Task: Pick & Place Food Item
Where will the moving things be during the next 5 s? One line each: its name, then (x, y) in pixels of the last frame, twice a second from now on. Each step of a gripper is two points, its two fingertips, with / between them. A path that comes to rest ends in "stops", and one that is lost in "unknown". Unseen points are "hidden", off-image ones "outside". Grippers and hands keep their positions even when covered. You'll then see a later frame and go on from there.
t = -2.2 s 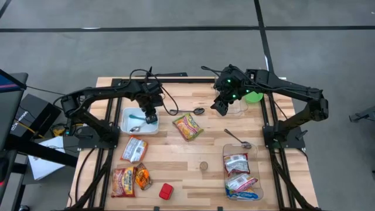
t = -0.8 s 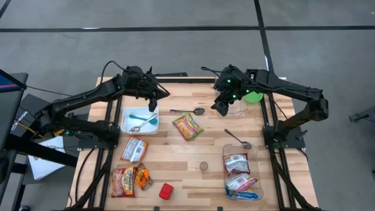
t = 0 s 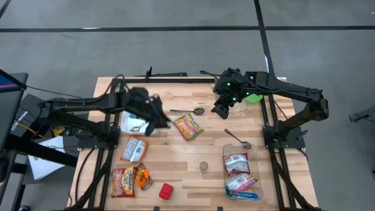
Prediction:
red Maruchan ramen packet: (124, 182) (124, 182) (124, 182) (123, 183) (122, 183) (120, 183) (133, 184) (154, 156) (174, 129) (177, 102) (175, 93)
robot's left gripper: (171, 124)/(171, 129) (137, 166)/(137, 171) (130, 168)/(131, 173) (132, 167)/(134, 171) (133, 169)/(136, 173) (132, 174)/(132, 174) (139, 179)/(139, 179) (156, 160)/(156, 160) (171, 120)/(171, 121) (170, 94)/(170, 94) (165, 85)/(165, 85)
robot's right gripper: (211, 111)/(214, 105) (211, 112)/(214, 106) (210, 111)/(213, 105) (210, 111)/(213, 105) (210, 111)/(213, 105) (210, 111)/(213, 105) (210, 111)/(212, 105) (207, 110)/(210, 104) (204, 108)/(206, 102) (196, 111)/(197, 103) (192, 100)/(194, 92)

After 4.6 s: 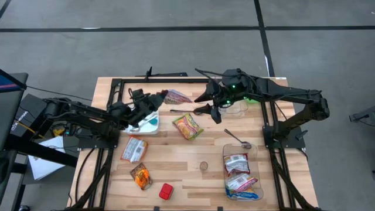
red Maruchan ramen packet: (176, 97) (175, 92) (175, 91) (175, 91) (175, 92) (175, 93) (174, 93) (181, 100) (190, 105) (211, 119) (221, 134)
robot's left gripper: (168, 91)/(168, 91) (165, 84)/(165, 84) (166, 85)/(166, 85) (166, 85)/(165, 85) (166, 85)/(166, 85) (166, 86)/(166, 86) (167, 84)/(165, 85) (160, 79)/(157, 83) (155, 78)/(152, 82) (156, 79)/(154, 83) (157, 80)/(154, 84)
robot's right gripper: (195, 110)/(195, 102) (192, 99)/(194, 90) (188, 99)/(190, 90) (184, 100)/(186, 91) (185, 98)/(186, 93) (186, 97)/(186, 97) (186, 97)/(186, 97) (188, 97)/(188, 97) (198, 100)/(198, 100) (221, 114)/(221, 114) (232, 129)/(232, 129)

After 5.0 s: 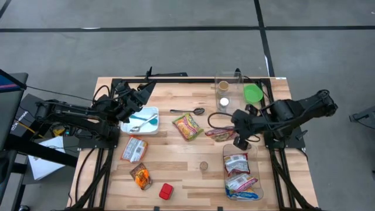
red Maruchan ramen packet: (221, 134) (230, 144) (235, 156) (236, 165) (237, 166) (237, 166) (238, 166) stops
robot's left gripper: (157, 80)/(154, 84) (157, 81)/(154, 85) (158, 82)/(155, 86) (159, 83)/(156, 88) (161, 85)/(158, 89) (162, 86)/(160, 90) (162, 85)/(160, 88) stops
robot's right gripper: (232, 129)/(232, 129) (239, 143)/(239, 143) (247, 158)/(247, 158) (245, 172)/(245, 172) (244, 170)/(244, 170) (245, 168)/(245, 168) (249, 162)/(249, 162) (250, 161)/(252, 160) (251, 157)/(253, 154) (250, 161)/(250, 161) (248, 160)/(248, 160)

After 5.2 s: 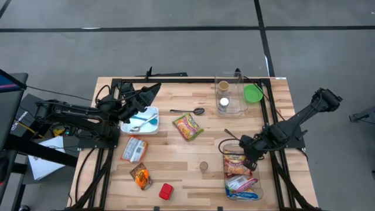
robot's left gripper: (161, 83)/(160, 86) (161, 83)/(160, 86) (161, 83)/(160, 86) (163, 85)/(162, 87) (163, 85)/(162, 88) (163, 86)/(162, 88) (164, 86)/(162, 89) (164, 87)/(163, 90) (166, 89)/(165, 92) (172, 109)/(174, 113) (160, 146)/(161, 153)
robot's right gripper: (246, 159)/(246, 159) (249, 157)/(249, 157) (250, 157)/(250, 157) (247, 163)/(247, 163) (247, 165)/(247, 165) (245, 172)/(245, 172) (246, 178)/(246, 178) (250, 188)/(250, 188) (242, 177)/(242, 177) (240, 146)/(240, 145) (236, 131)/(237, 128)

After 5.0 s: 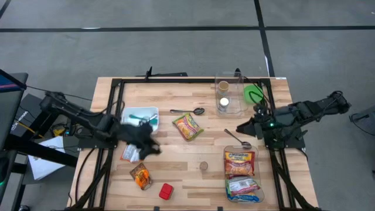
orange and white ramen packet: (134, 149) (134, 149) (134, 149) (134, 149) (134, 149) (147, 146) (162, 142) (178, 139) stops
robot's left gripper: (160, 146)/(161, 153) (136, 169)/(136, 177) (138, 158)/(139, 164) (138, 157)/(138, 162) (138, 156)/(138, 158) (143, 158)/(143, 158) (159, 149)/(159, 149) (176, 137)/(176, 137) (178, 135)/(178, 135) stops
robot's right gripper: (236, 131)/(237, 128) (235, 128)/(236, 125) (235, 128)/(235, 126) (236, 129)/(236, 126) (236, 129)/(237, 127) (236, 129)/(236, 127) (230, 122)/(229, 116) (210, 115)/(208, 108) (194, 120)/(190, 113) (186, 134)/(181, 128) (185, 134)/(180, 129)

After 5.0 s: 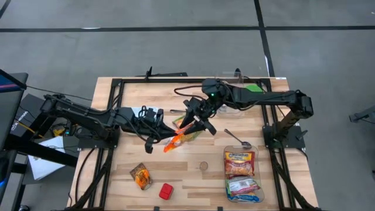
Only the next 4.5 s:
orange and white ramen packet: (179, 138) (191, 136) (204, 135) (216, 137) (232, 151) (244, 163) (243, 164) (242, 162) (240, 157) (241, 156)
robot's left gripper: (178, 134)/(178, 134) (178, 134)/(178, 134) (173, 130)/(172, 136) (165, 127)/(163, 135) (165, 128)/(163, 135) (165, 128)/(163, 135) (164, 128)/(163, 135) (165, 127)/(164, 133) stops
robot's right gripper: (185, 134)/(180, 129) (183, 132)/(183, 132) (190, 130)/(190, 130) (221, 133)/(221, 133) (241, 149)/(241, 149) (246, 161)/(246, 161) (244, 162)/(244, 162) (242, 159)/(242, 159) (240, 152)/(240, 152) (242, 153)/(242, 153)

